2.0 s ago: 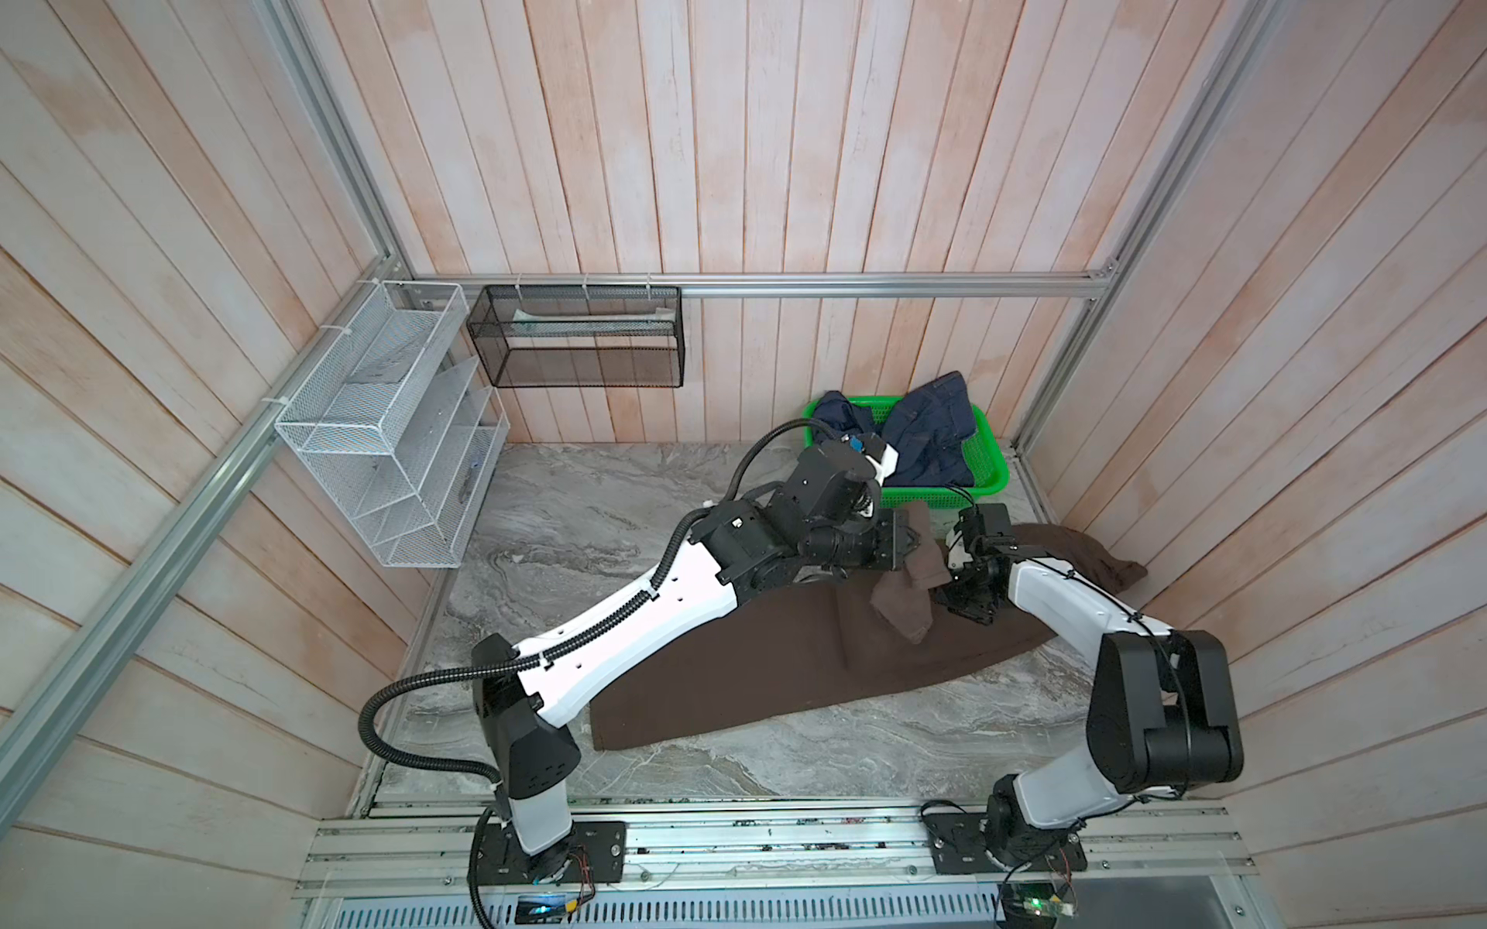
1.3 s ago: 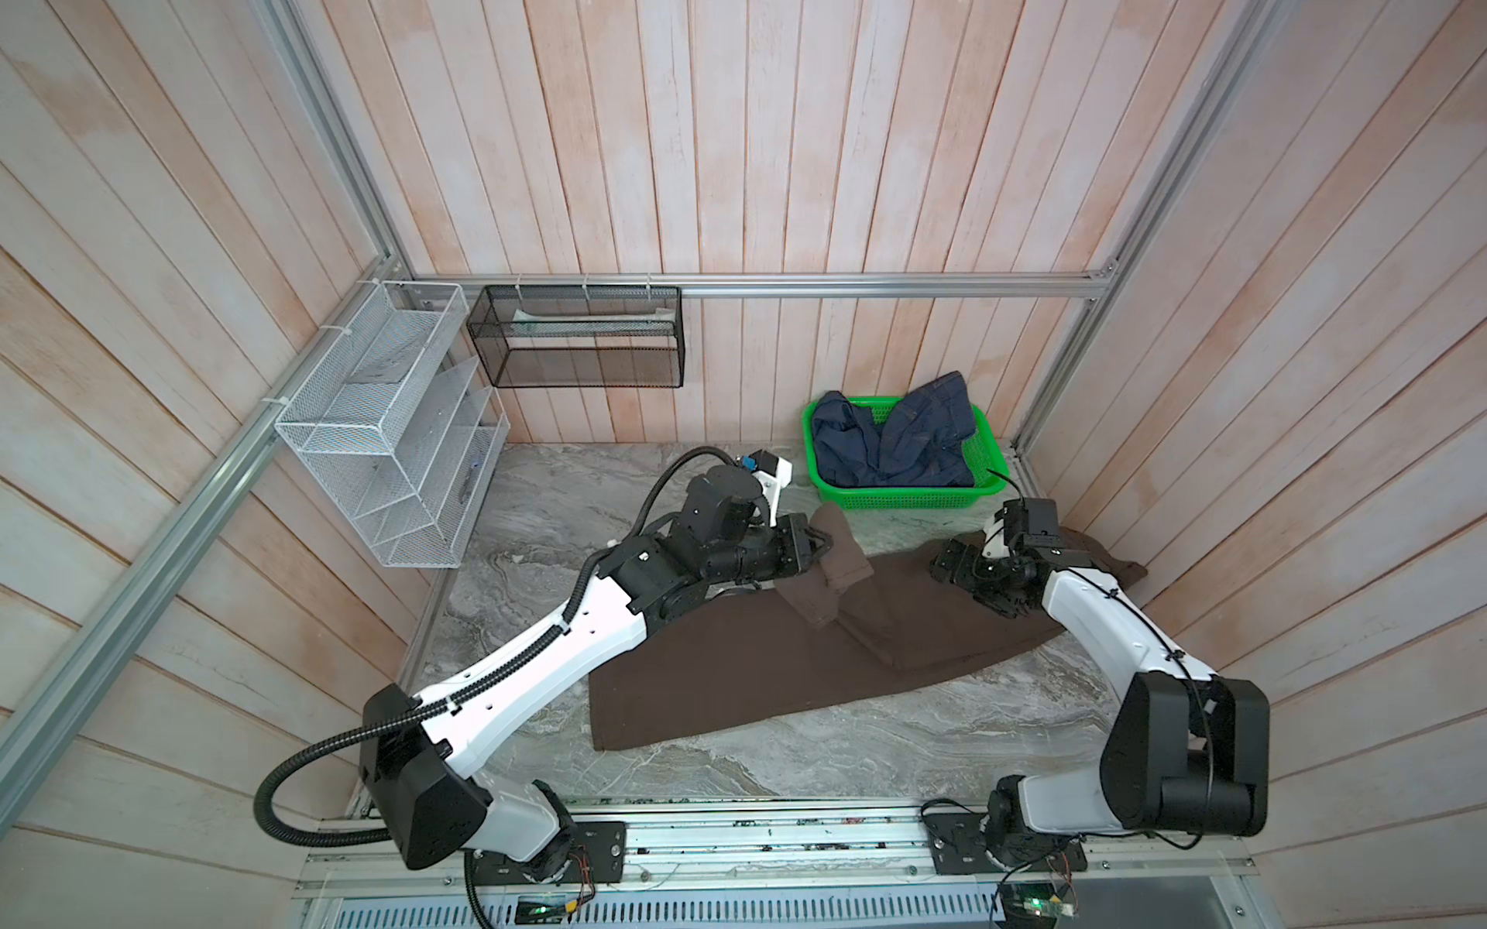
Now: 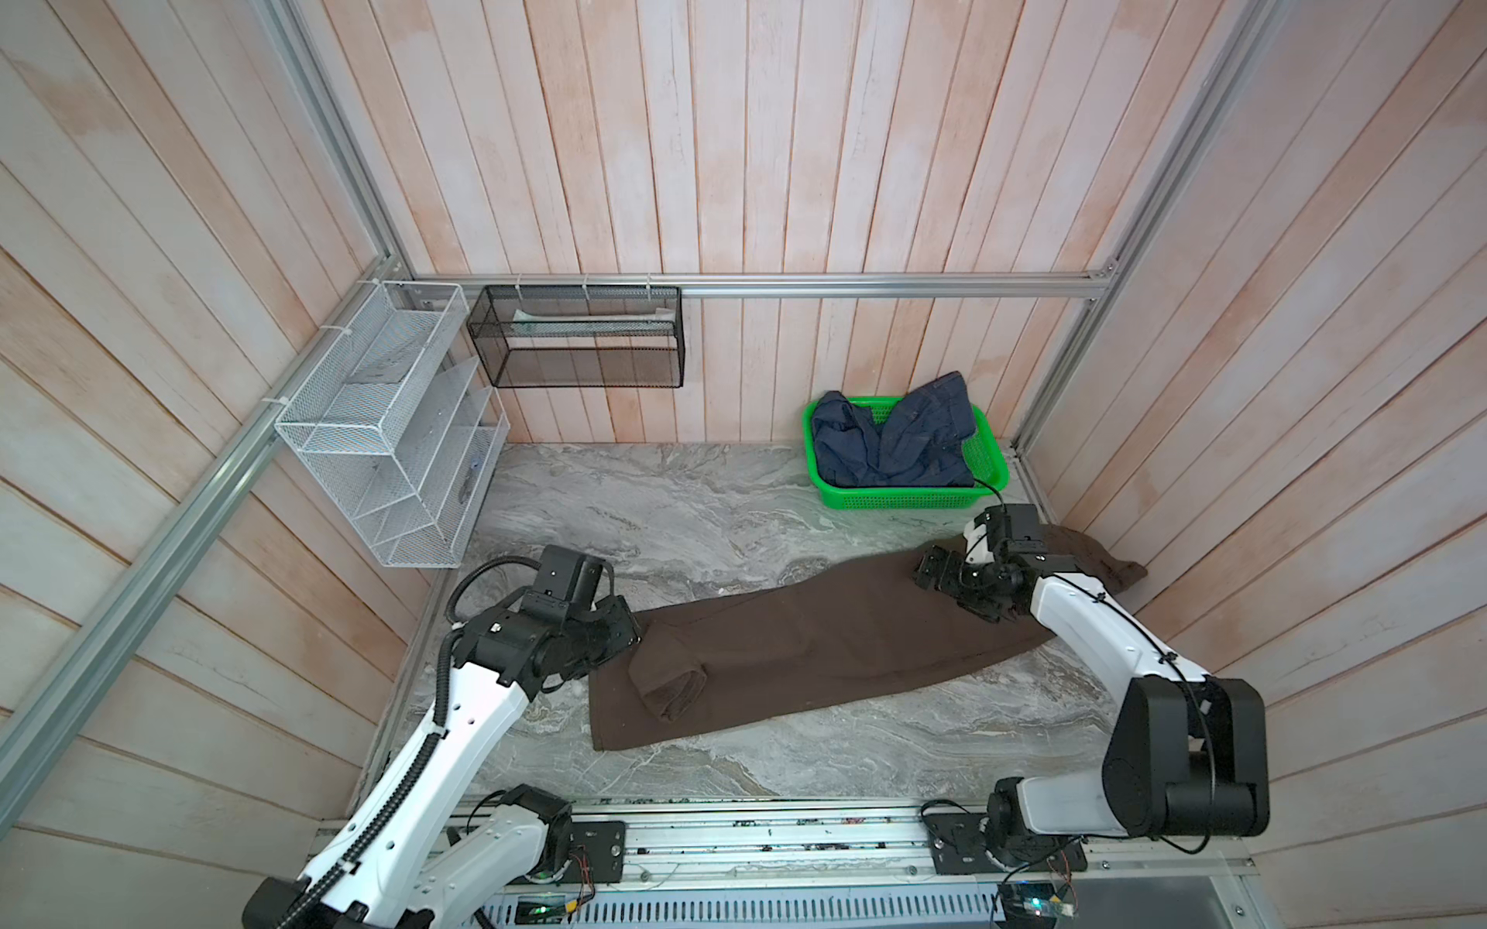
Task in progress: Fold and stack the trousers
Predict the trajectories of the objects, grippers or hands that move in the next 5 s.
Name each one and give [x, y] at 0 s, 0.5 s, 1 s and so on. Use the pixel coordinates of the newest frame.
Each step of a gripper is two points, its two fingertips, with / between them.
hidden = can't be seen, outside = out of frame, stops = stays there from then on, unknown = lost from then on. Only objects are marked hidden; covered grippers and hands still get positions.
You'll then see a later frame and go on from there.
robot's left gripper: [607, 646]/[640, 627] [646, 705]/[682, 682] [634, 691]/[666, 666] [606, 639]/[607, 639] [552, 637]/[579, 609] [598, 711]/[616, 694] [589, 693]/[609, 674] [592, 690]/[603, 678] [594, 691]/[610, 676] [592, 685]/[604, 676] [584, 681]/[598, 672]

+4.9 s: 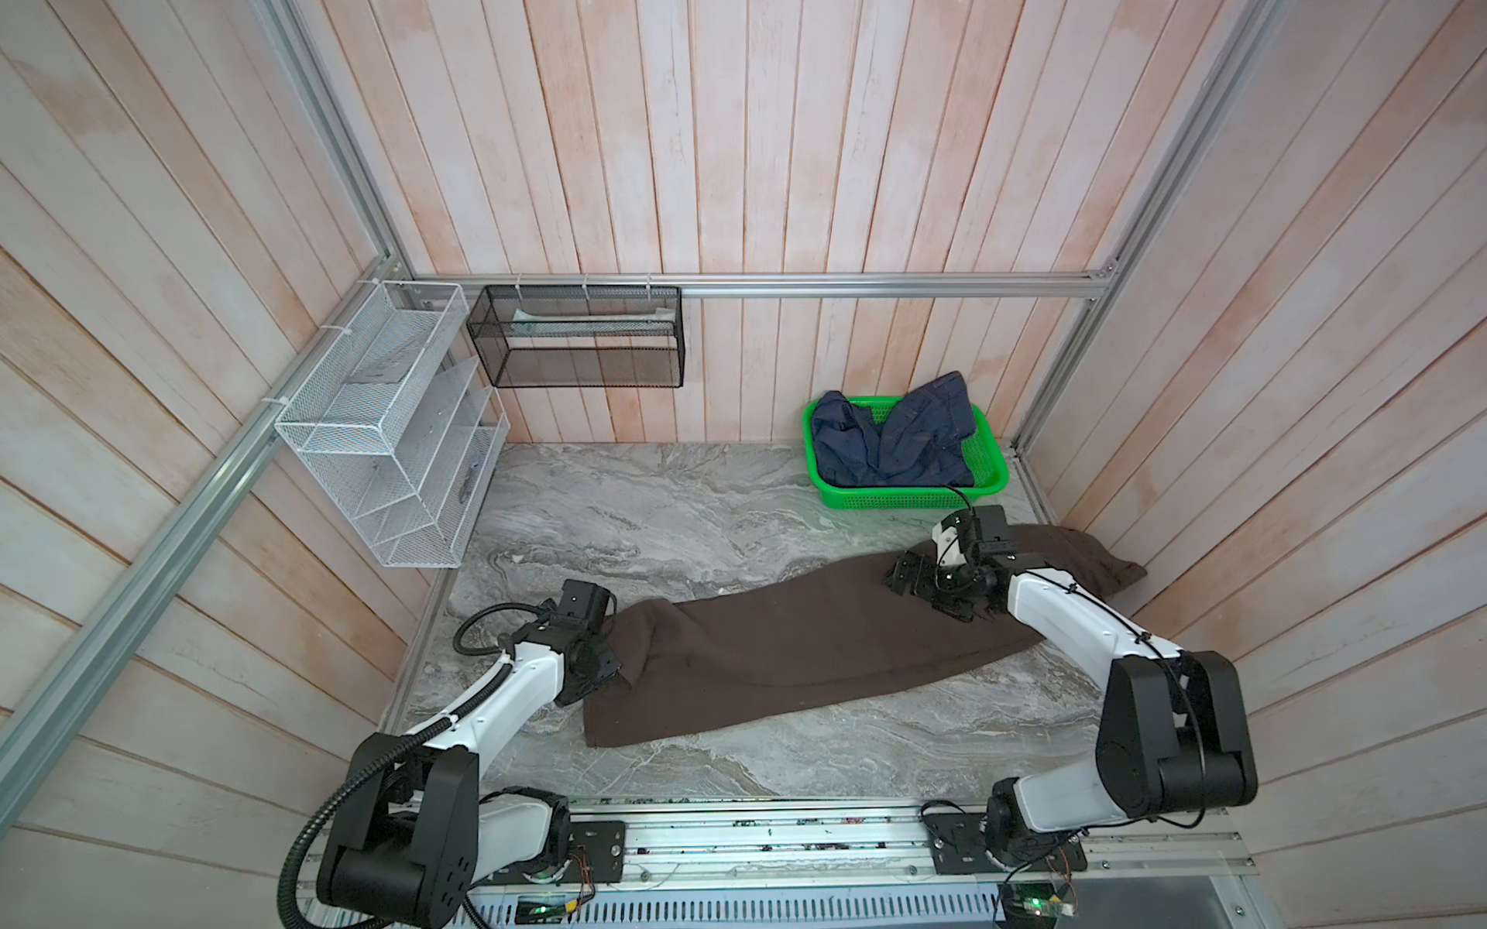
robot's left gripper: [582, 680]/[598, 670] [602, 671]/[603, 670] [590, 662]/[591, 660] [585, 724]/[585, 722] [566, 717]/[576, 679] [565, 697]/[584, 659] [582, 684]/[591, 662] [581, 622]/[581, 621] [557, 658]/[579, 630] [600, 661]/[615, 640] [624, 671]/[637, 654]
robot's right gripper: [884, 580]/[929, 600] [883, 582]/[928, 602] [886, 573]/[929, 594] [870, 583]/[909, 610] [867, 600]/[905, 633] [857, 610]/[896, 642] [855, 611]/[895, 642] [855, 609]/[894, 641] [851, 613]/[891, 643] [850, 609]/[890, 638] [850, 603]/[892, 631]

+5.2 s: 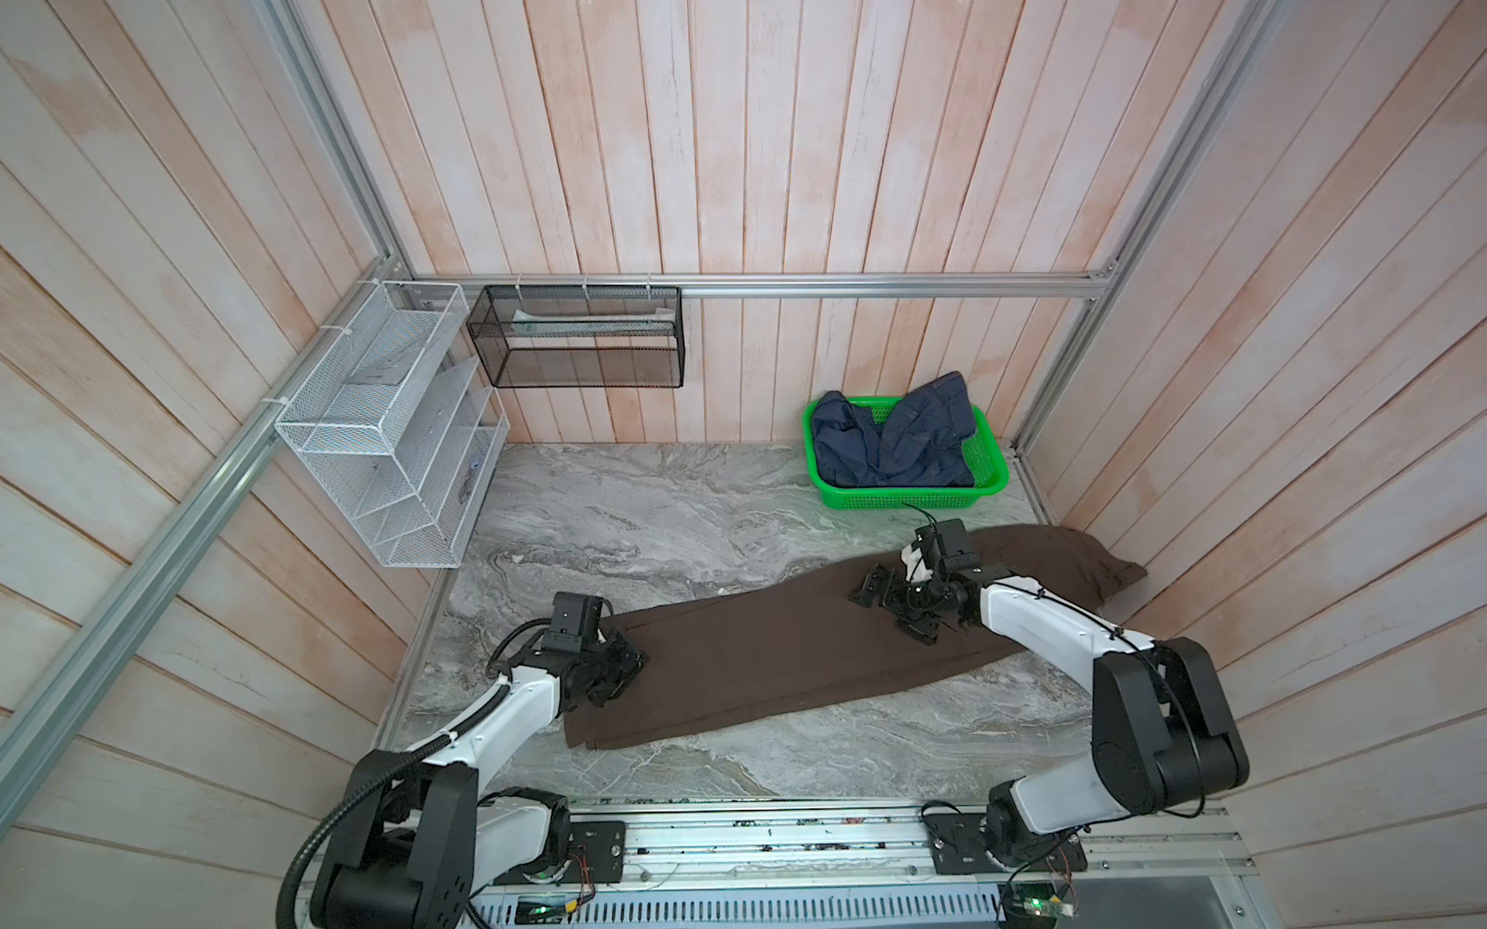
brown trousers: [839, 636] [827, 627] [805, 628] [783, 629] [780, 619] [777, 615] [776, 615] [808, 608] [819, 606] [823, 606] [803, 612]
robot's left gripper: [639, 669]/[648, 658] [582, 657]/[591, 644] [529, 653]/[540, 638] [581, 644]/[594, 629] [581, 630]/[592, 617] [562, 628]/[584, 605] [503, 647]/[535, 611] [508, 661]/[542, 628] [538, 653]/[568, 622] [562, 633]/[579, 618] [551, 636]/[553, 635]
robot's right gripper: [851, 597]/[893, 624] [877, 586]/[918, 616] [922, 569]/[963, 603] [1005, 545]/[1038, 590] [1037, 573]/[1060, 622] [969, 520]/[1007, 559] [804, 599]/[852, 612] [849, 582]/[895, 600] [856, 582]/[903, 599] [856, 582]/[902, 599] [840, 590]/[887, 605]

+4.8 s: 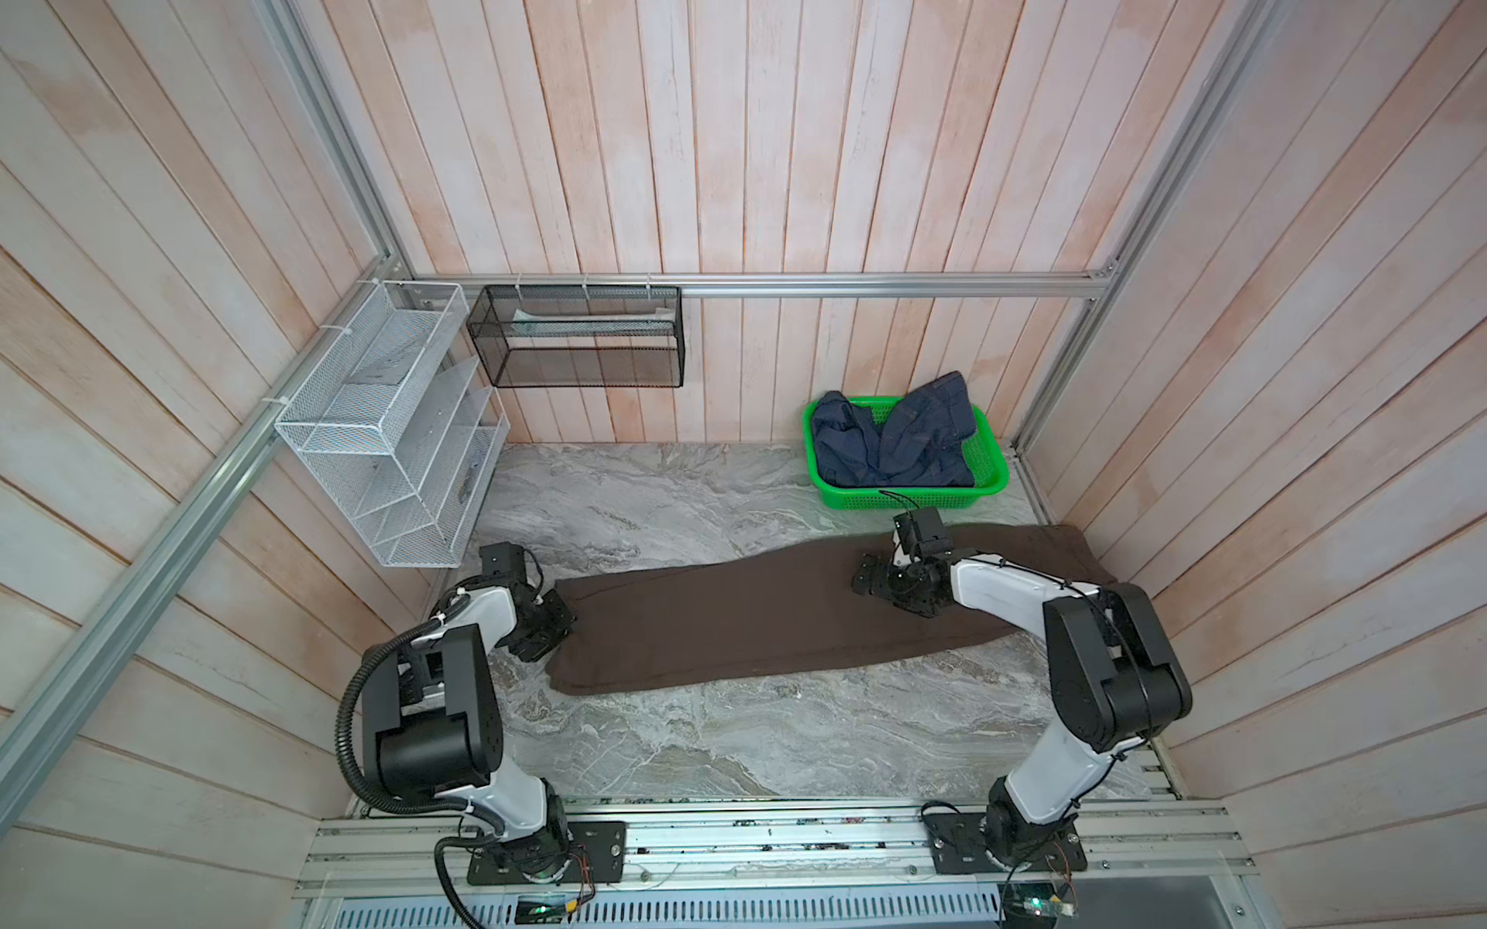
brown trousers: [825, 606] [771, 620] [757, 622] [784, 619] [818, 616] [828, 613] [827, 613] [816, 615] stops
robot's left gripper: [568, 633]/[569, 632] [505, 630]/[506, 629] [529, 603]/[530, 602] [626, 562]/[628, 562] [737, 576]/[738, 575] [782, 588]/[784, 587] [790, 567]/[826, 554] [657, 637]/[694, 618] [642, 660]/[677, 641] stops
robot's right gripper: [853, 584]/[899, 601] [799, 604]/[846, 616] [768, 613]/[815, 624] [789, 589]/[834, 604] [863, 567]/[908, 591] [874, 571]/[919, 595] [874, 573]/[919, 597] [828, 587]/[875, 602] [806, 583]/[837, 592] [800, 590]/[818, 597] [798, 582]/[808, 587]

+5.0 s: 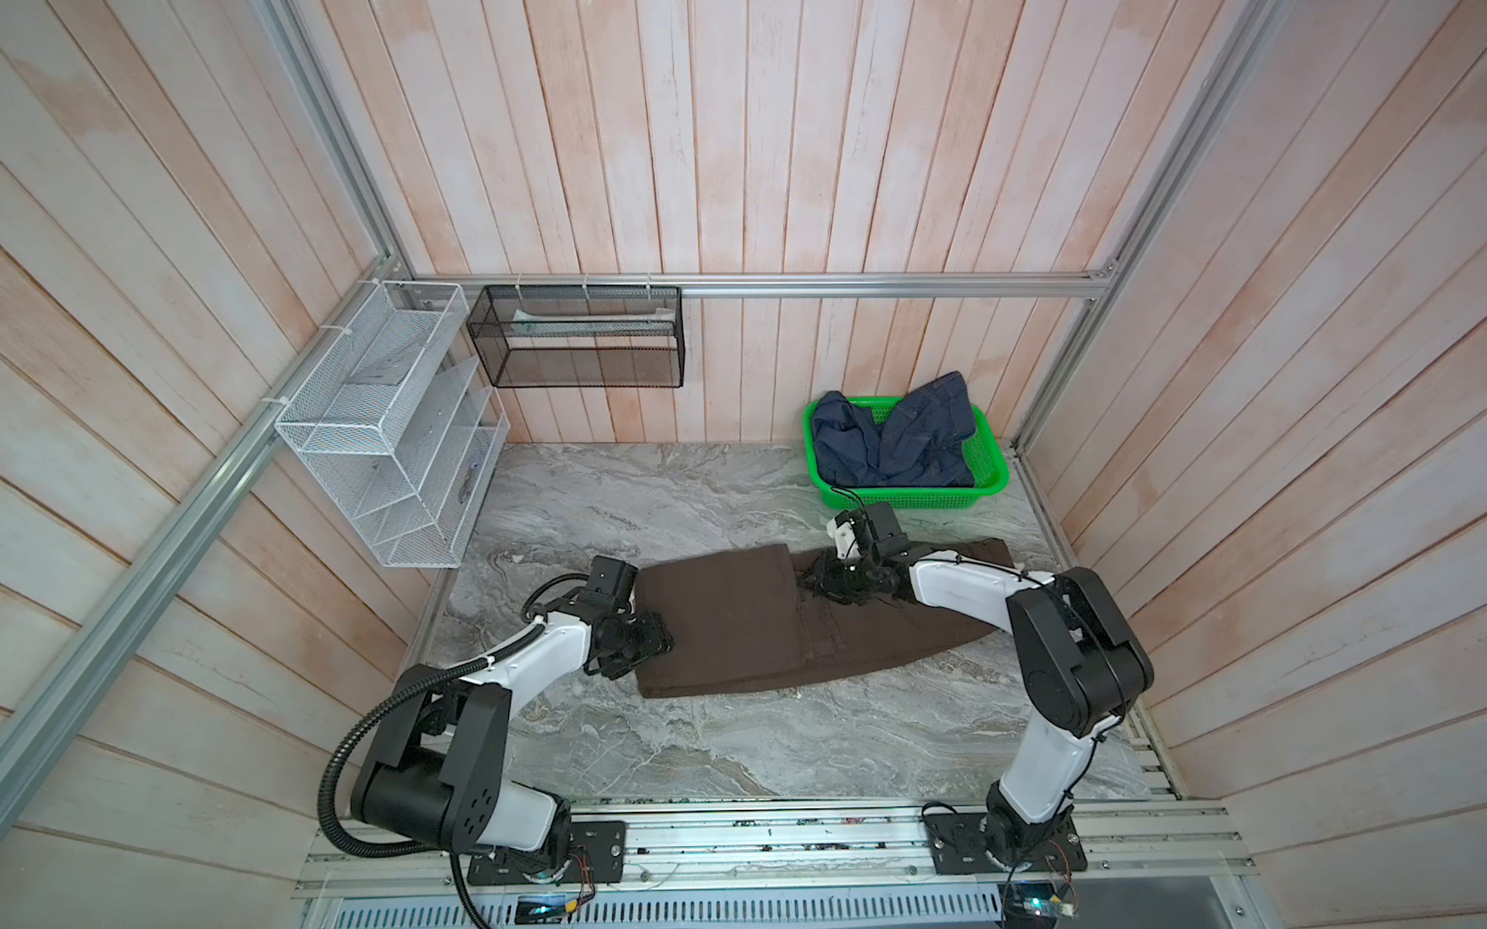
brown trousers: [811, 615] [811, 615] [811, 615] [811, 615] [811, 615] [811, 613] [811, 613] [812, 613] [791, 611] [715, 611] [717, 612]
robot's left gripper: [641, 661]/[673, 644] [641, 660]/[672, 644] [641, 660]/[672, 644] [640, 660]/[672, 645] [640, 660]/[671, 645] [639, 658]/[670, 644] [625, 654]/[661, 636] [649, 639]/[676, 623] [651, 632]/[652, 631] [547, 611]/[549, 609] [572, 587]/[574, 586]
robot's right gripper: [798, 582]/[808, 587] [784, 569]/[819, 590] [794, 574]/[815, 589] [804, 578]/[812, 585] [804, 583]/[804, 583] [824, 552]/[824, 552] [830, 538]/[839, 555] [849, 555]/[860, 570] [887, 544]/[900, 561] [906, 557]/[926, 578] [874, 581]/[899, 602]

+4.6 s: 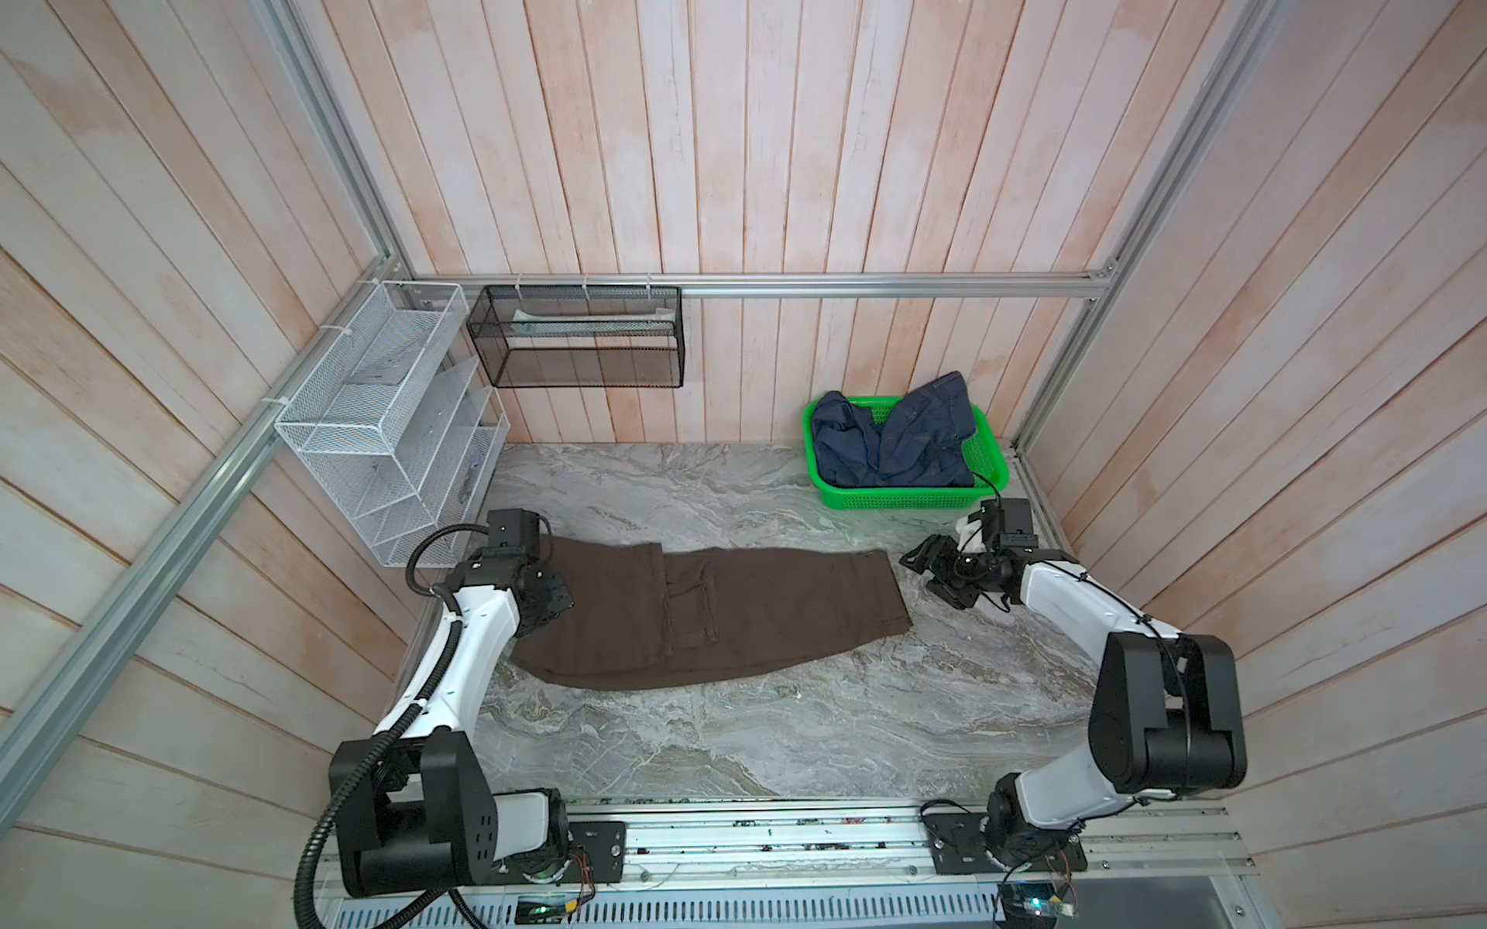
brown trousers: [697, 611] [722, 613] [747, 615] [764, 614] [775, 611] [785, 608] [790, 608] stops
robot's left gripper: [545, 607]/[548, 606] [587, 578]/[589, 577] [684, 569]/[686, 569] [782, 571]/[784, 571] [846, 577]/[848, 577] [856, 581]/[858, 581] [861, 573]/[872, 573] [830, 544]/[864, 544] [723, 584]/[748, 575] [699, 580]/[722, 569] [769, 568]/[815, 563]
robot's right gripper: [902, 560]/[926, 583] [873, 586]/[895, 604] [876, 599]/[878, 601] [857, 606]/[858, 607] [854, 608]/[855, 609] [853, 610]/[858, 613] [855, 608]/[870, 618] [901, 545]/[922, 559] [856, 593]/[868, 601] [855, 604]/[872, 615] [870, 549]/[892, 562]

